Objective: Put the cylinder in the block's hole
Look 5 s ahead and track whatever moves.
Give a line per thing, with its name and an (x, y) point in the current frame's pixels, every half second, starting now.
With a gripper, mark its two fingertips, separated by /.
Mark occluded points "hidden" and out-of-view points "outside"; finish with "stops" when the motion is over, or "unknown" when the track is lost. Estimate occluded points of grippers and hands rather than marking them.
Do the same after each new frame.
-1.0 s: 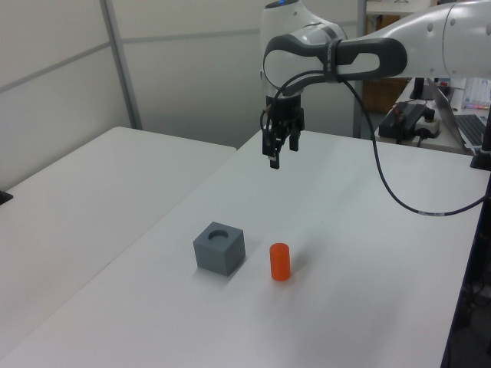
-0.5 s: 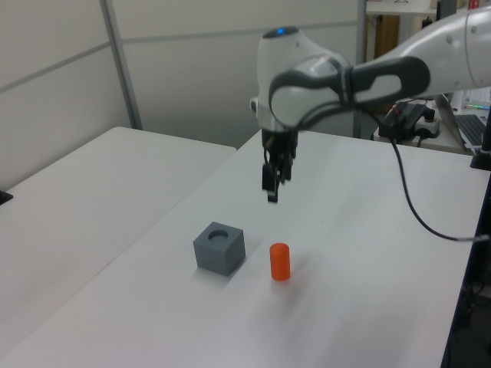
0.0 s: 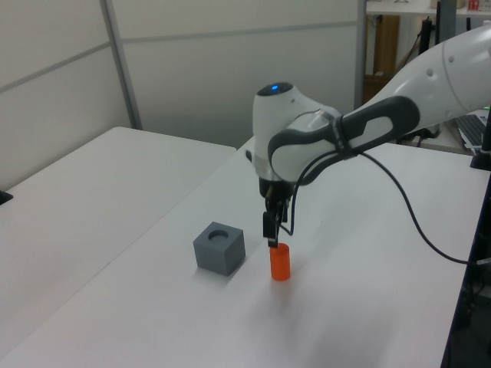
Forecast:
orange cylinder: (280, 261) (280, 261) (279, 261) (254, 222) (231, 210) (222, 214) (222, 222) (220, 222) (217, 221) (219, 223) (220, 226)
gripper: (282, 223)/(273, 246) (284, 240)/(278, 265) (282, 247)/(279, 261) (259, 208)/(253, 218) (237, 191)/(229, 200) (228, 199)/(220, 209) (228, 208)/(220, 218) (228, 208)/(220, 218) (224, 208)/(216, 217) (228, 214)/(221, 223) (230, 207)/(218, 222)

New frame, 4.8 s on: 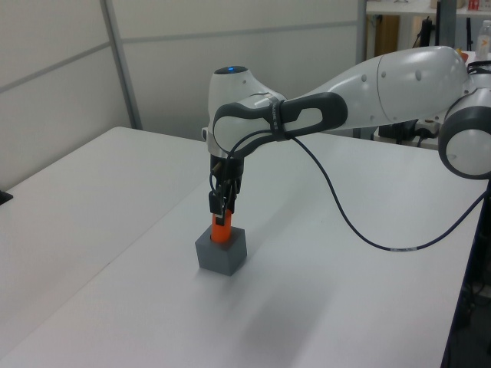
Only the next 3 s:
gripper: (229, 213)/(220, 224) (247, 182)/(234, 200) (280, 166)/(269, 187) (277, 165)/(263, 186) (275, 169)/(261, 189) (276, 172)/(261, 192) (279, 169)/(264, 188)

